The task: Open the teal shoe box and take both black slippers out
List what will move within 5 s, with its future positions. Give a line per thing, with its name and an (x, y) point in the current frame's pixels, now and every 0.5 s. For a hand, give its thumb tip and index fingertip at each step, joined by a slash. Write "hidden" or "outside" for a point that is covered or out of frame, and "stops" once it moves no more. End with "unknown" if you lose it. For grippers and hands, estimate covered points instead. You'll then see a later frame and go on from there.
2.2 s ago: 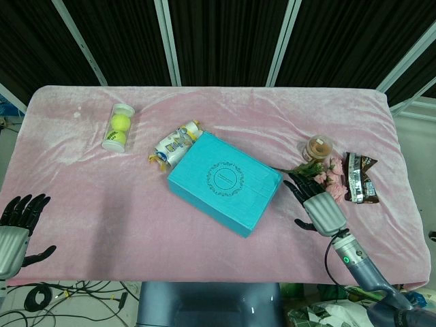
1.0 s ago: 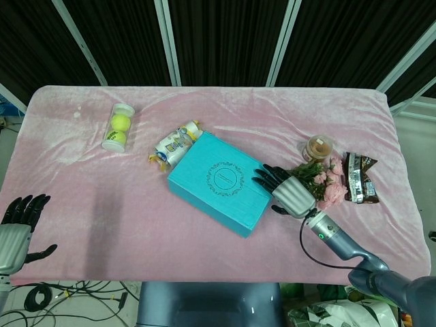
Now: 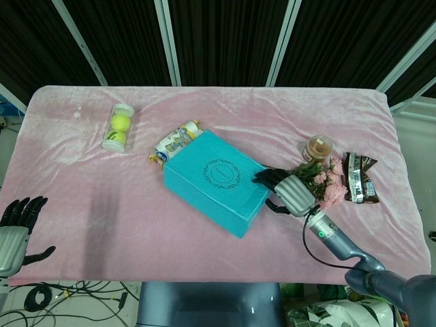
teal shoe box: (221, 183) (221, 180) (233, 166) (241, 157) (249, 150) (250, 154) (251, 154) (251, 154) (251, 154) (251, 154) (245, 155)
left robot hand: (55, 247)/(47, 198) (56, 247)/(48, 198) (57, 248)/(51, 199) (59, 248)/(51, 199) (59, 248)/(52, 199) (63, 245)/(57, 196) (92, 224)/(99, 181) (152, 204)/(169, 166) (208, 204)/(228, 166) (224, 208)/(241, 174) (223, 206)/(239, 176)
right robot hand: (266, 200)/(251, 181) (268, 199)/(257, 178) (276, 195)/(274, 172) (285, 183)/(291, 156) (293, 169)/(307, 138) (325, 153)/(349, 123) (325, 178)/(349, 136) (327, 206)/(351, 158) (339, 217)/(365, 169) (345, 218)/(373, 170) (348, 217)/(377, 171)

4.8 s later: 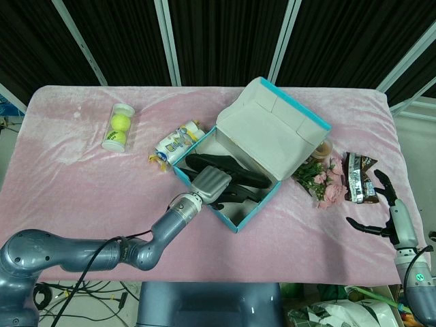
teal shoe box: (251, 154) (236, 157) (232, 156) stops
black slipper: (222, 187) (223, 191) (226, 178) (216, 170) (153, 164) (124, 174) (117, 179) stops
left robot hand: (223, 207)/(238, 174) (222, 204)/(240, 178) (218, 190)/(233, 163) (202, 185)/(223, 151) (151, 180)/(167, 143) (142, 179)/(145, 142) (162, 183)/(169, 140) (195, 184)/(210, 149) (209, 189)/(223, 154) (215, 190)/(228, 162) (208, 184)/(225, 161)
right robot hand: (347, 217)/(375, 170) (350, 217)/(379, 171) (351, 218)/(381, 171) (352, 216)/(382, 169) (349, 215)/(378, 169) (351, 216)/(380, 170) (353, 217)/(384, 171) (356, 218)/(388, 172) (363, 219)/(397, 173) stops

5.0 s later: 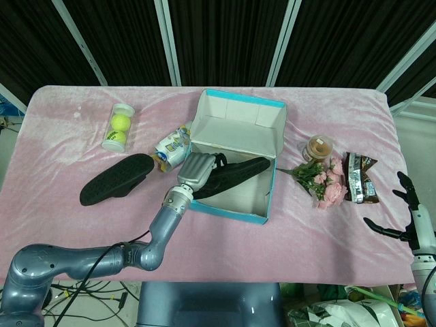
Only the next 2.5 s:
black slipper: (227, 177) (231, 175) (162, 194) (154, 191) (147, 193) (144, 194)
left robot hand: (208, 184)/(225, 161) (193, 187)/(223, 157) (134, 206)/(158, 176) (125, 210)/(144, 179) (118, 213)/(133, 176) (114, 214)/(126, 171)
right robot hand: (364, 218)/(399, 172) (360, 216)/(393, 170) (352, 213)/(381, 166) (353, 214)/(382, 167) stops

